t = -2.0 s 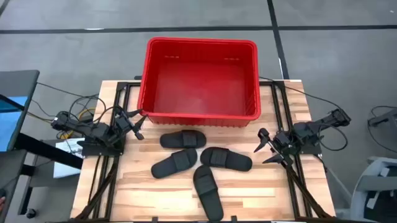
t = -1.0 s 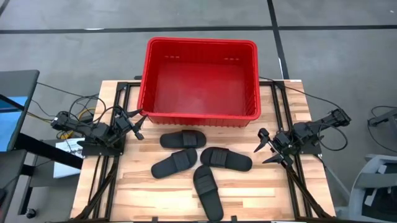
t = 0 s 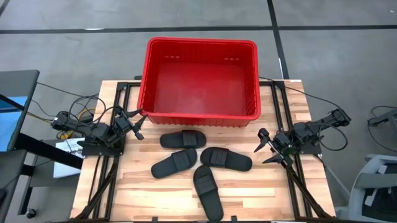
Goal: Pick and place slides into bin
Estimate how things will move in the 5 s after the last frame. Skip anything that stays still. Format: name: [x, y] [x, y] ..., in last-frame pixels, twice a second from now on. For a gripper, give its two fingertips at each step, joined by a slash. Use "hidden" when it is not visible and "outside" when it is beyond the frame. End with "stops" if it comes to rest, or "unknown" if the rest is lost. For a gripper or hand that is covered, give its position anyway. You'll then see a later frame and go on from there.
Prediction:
robot's left gripper: [145, 110]/[149, 115] [145, 110]/[149, 116] [147, 112]/[150, 118] [148, 116]/[151, 122] [138, 112]/[136, 117] [138, 104]/[137, 105] [144, 120]/[142, 124] [147, 125]/[147, 130] [155, 141]/[157, 143] [163, 144]/[167, 147] [164, 147]/[168, 150]

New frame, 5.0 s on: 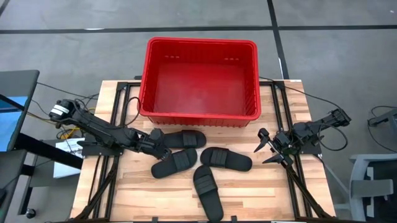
black slide sandal: [174, 164] [174, 164] [175, 163] [177, 163] [177, 162] [178, 161] [183, 163] [187, 163] [188, 167] [188, 163] [188, 153]
robot's left gripper: [164, 147]/[168, 150] [165, 156]/[168, 160] [170, 148]/[171, 154] [176, 156]/[174, 161] [178, 150]/[176, 156] [181, 153]/[179, 158] [184, 154]/[184, 155] [191, 160]/[190, 160] [189, 163]/[189, 163] [187, 160]/[187, 160] [185, 148]/[185, 148]

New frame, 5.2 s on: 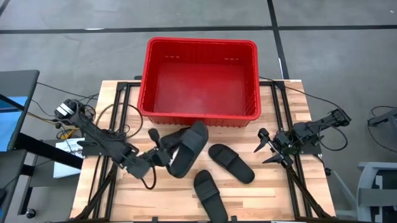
black slide sandal: [189, 149] [187, 128] [188, 105] [188, 85] [189, 75] [191, 72] [191, 74] [190, 78] [189, 81] stops
robot's left gripper: [182, 140]/[182, 140] [176, 120]/[176, 120] [181, 97]/[181, 97] [181, 75]/[181, 75] [181, 63]/[181, 63] [187, 62]/[187, 62] [188, 65]/[188, 65] [189, 71]/[189, 71] [186, 72]/[186, 72] stops

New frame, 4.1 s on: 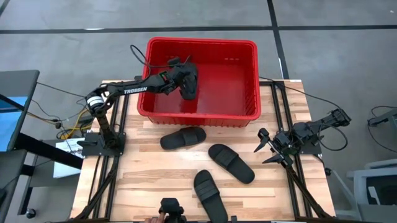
black slide sandal: [189, 81] [188, 82] [188, 83] [187, 84] [186, 87] [185, 89] stops
robot's left gripper: [186, 72]/[186, 72] [186, 73]/[186, 73] [185, 74]/[185, 74] [185, 74]/[185, 74] [184, 76]/[184, 77] [184, 75]/[184, 78] [184, 72]/[185, 75] [187, 58]/[188, 61] [187, 69]/[188, 71] [190, 94]/[190, 97] [189, 96]/[189, 98]

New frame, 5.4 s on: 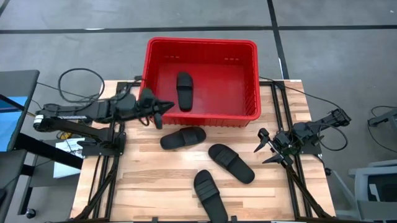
robot's left gripper: [174, 103]/[174, 103] [172, 129]/[172, 129] [164, 138]/[164, 138] [161, 135]/[161, 136] [165, 138]/[166, 139] [171, 144]/[174, 147] [184, 145]/[188, 148] [184, 141]/[188, 144] [182, 138]/[187, 141] [183, 137]/[188, 140] [189, 143]/[193, 146]

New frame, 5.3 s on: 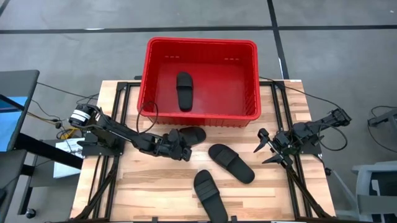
black slide sandal: [183, 138] [183, 138] [183, 138] [183, 138] [183, 143] [184, 148] [183, 138] [183, 130] [183, 109] [174, 84] [170, 73]
robot's left gripper: [186, 144]/[191, 147] [184, 143]/[189, 147] [185, 137]/[190, 140] [189, 141]/[193, 144] [192, 145]/[192, 145] [194, 148]/[194, 148] [189, 135]/[189, 135] [189, 129]/[189, 129] [190, 107]/[190, 107] [181, 79]/[181, 79] [179, 67]/[179, 67]

